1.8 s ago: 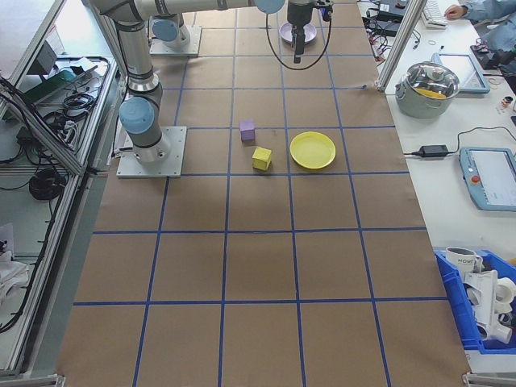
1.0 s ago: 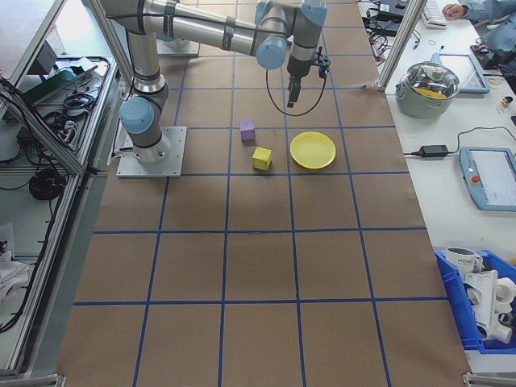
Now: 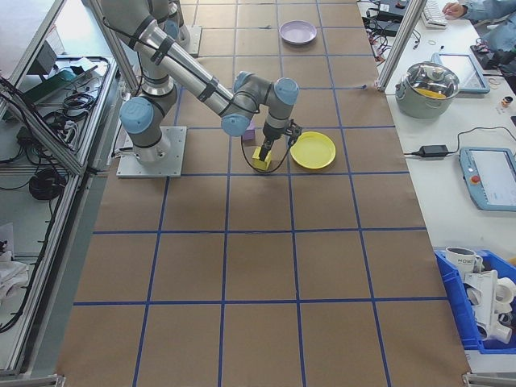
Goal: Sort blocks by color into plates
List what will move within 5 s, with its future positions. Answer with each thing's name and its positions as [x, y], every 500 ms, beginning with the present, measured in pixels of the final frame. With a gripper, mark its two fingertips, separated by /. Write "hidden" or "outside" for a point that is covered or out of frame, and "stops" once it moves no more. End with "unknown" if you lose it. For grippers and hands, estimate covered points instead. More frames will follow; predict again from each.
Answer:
yellow block: [262, 158] [262, 158] [272, 152] [282, 149] [292, 148] [302, 146] stops
purple block: [248, 130] [248, 130] [248, 130] [248, 130] [248, 130] [248, 130] [248, 130] [248, 130] [248, 130] [248, 130] [253, 111]
robot's right gripper: [271, 145]/[263, 160] [260, 159]/[260, 159] [267, 155]/[267, 155] [302, 136]/[302, 136] [306, 133]/[306, 149] [295, 117]/[296, 133] [277, 111]/[278, 127] [254, 113]/[257, 129] [250, 116]/[252, 131] [246, 128]/[246, 128] [255, 119]/[255, 119]

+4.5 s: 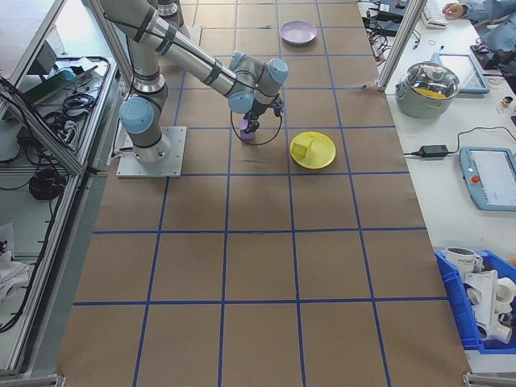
purple block: [248, 130] [253, 111] [259, 91] [261, 77] stops
robot's left gripper: outside outside outside outside outside outside/[290, 0] outside/[291, 2] [289, 3]/[290, 13] [274, 31]/[273, 42] [262, 53]/[260, 64] [259, 64]/[255, 76]
robot's right gripper: [246, 127]/[246, 128] [255, 119]/[255, 119] [265, 89]/[265, 89] [261, 72]/[261, 72] [259, 63]/[256, 77] [262, 64]/[260, 77] [277, 46]/[278, 60] [281, 38]/[284, 55] [284, 32]/[288, 49] [284, 35]/[288, 51] [282, 30]/[286, 47]

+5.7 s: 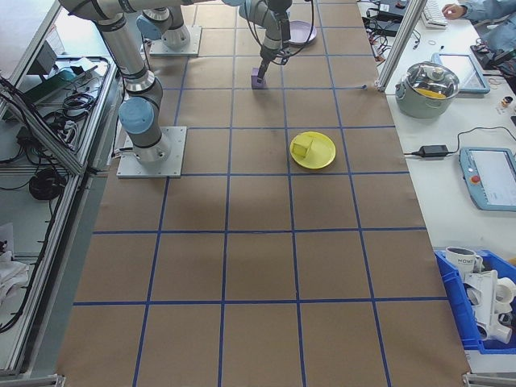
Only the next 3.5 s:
purple block: [258, 78] [258, 78] [261, 72] [273, 52] [285, 32] [294, 21] [298, 25] [302, 29]
robot's left gripper: [265, 73]/[260, 84] [263, 81]/[263, 81] [263, 78]/[263, 78] [275, 53]/[275, 53] [292, 21]/[292, 21] [301, 19]/[301, 21] [305, 15]/[304, 26] [302, 7]/[301, 18]

